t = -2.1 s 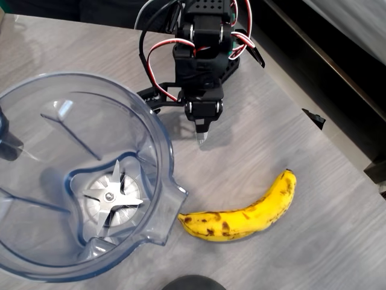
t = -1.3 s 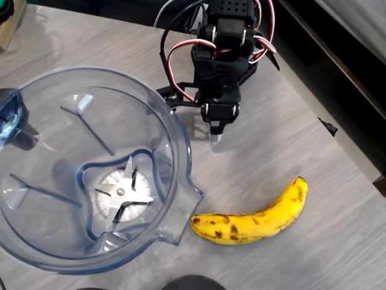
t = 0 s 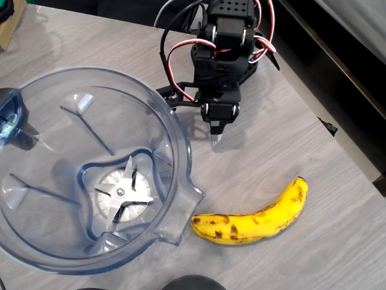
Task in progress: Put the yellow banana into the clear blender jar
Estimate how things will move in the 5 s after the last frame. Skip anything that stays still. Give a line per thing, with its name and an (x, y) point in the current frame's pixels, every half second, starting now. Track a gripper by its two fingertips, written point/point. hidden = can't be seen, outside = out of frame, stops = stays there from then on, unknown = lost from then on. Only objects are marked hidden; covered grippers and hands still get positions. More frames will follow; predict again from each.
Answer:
yellow banana: (256, 224) (256, 224) (256, 224) (256, 224) (256, 224) (256, 224) (256, 224) (256, 223) (259, 221) (281, 209) (329, 183)
gripper: (214, 139)/(214, 139) (239, 137)/(239, 137) (260, 135)/(260, 135) (268, 161)/(268, 161) (261, 198)/(268, 219) (259, 210)/(266, 233) (262, 215)/(266, 227) (263, 214)/(266, 223) (265, 212)/(268, 222) (286, 208)/(291, 216) (353, 175)/(363, 179)

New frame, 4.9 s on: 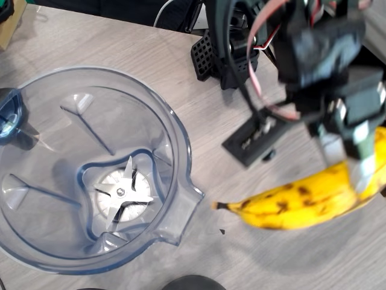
yellow banana: (326, 192) (343, 150) (282, 117) (164, 113) (96, 175) (78, 193) (83, 207) (86, 218) stops
gripper: (340, 185)/(348, 190) (380, 143)/outside (345, 117)/(354, 107) (141, 115)/(135, 105) (84, 173)/(70, 171) (89, 166)/(20, 155) (121, 139)/(78, 122) (214, 126)/(214, 126) (213, 148)/(213, 148) (212, 154)/(212, 154) (221, 140)/(221, 140)

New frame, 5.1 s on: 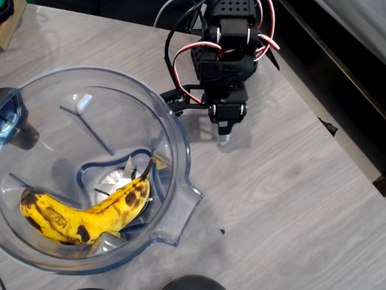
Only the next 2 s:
gripper: (221, 140)/(221, 140) (221, 140)/(221, 140) (213, 139)/(213, 139) (209, 138)/(209, 138) (209, 138)/(209, 138)

